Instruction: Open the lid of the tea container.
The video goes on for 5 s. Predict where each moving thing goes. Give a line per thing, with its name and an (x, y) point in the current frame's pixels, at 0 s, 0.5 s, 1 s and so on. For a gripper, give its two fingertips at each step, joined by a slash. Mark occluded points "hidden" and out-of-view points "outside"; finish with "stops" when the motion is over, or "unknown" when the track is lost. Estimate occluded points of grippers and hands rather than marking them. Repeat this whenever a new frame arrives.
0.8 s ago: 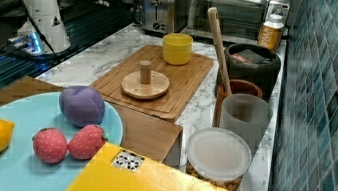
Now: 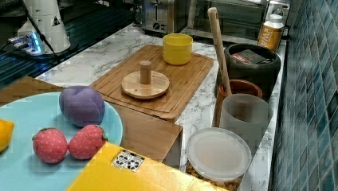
black robot gripper: outside outside outside outside (131, 41)/(164, 40) (129, 53)/(162, 52) (129, 63)/(161, 62) (130, 74)/(160, 73) (130, 80)/(159, 79) (130, 80)/(159, 80) (135, 83)/(158, 82)

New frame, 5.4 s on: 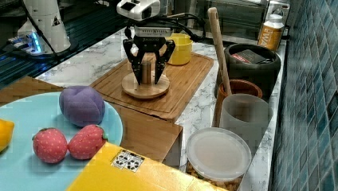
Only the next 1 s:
round wooden lid with handle: (145, 83) (145, 79) (144, 75)
black robot gripper: (139, 85)/(156, 84) (140, 81)/(151, 81) (139, 77)/(150, 77)

